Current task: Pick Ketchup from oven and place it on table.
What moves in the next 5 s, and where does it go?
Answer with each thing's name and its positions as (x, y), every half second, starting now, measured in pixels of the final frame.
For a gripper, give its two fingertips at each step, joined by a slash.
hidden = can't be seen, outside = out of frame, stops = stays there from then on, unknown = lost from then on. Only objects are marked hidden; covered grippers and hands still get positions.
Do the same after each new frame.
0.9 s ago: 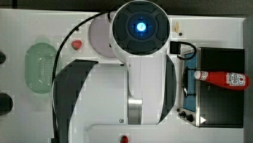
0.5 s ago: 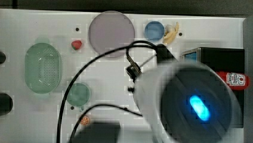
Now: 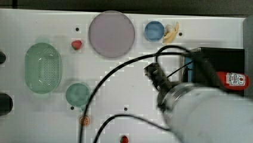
red ketchup bottle: (224, 80) hidden (224, 80) (224, 80) (223, 80) (222, 80) (222, 77) (217, 74) hidden hidden hidden
gripper: (172, 102)/(154, 74) (207, 87)/(199, 62) (229, 88)/(226, 65) (237, 90)/(237, 68) (230, 95)/(230, 76) (230, 91)/(230, 75) (230, 88)/(230, 73) (224, 78)/(222, 61) (177, 50)/(170, 31) (139, 57)/(127, 42) (132, 74)/(123, 62)

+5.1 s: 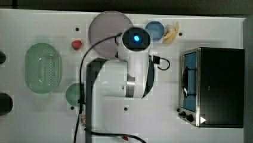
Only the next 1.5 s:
gripper: (134, 76)/(125, 65) (138, 82)/(131, 72) (141, 93)/(132, 81) (138, 85)/(127, 70)

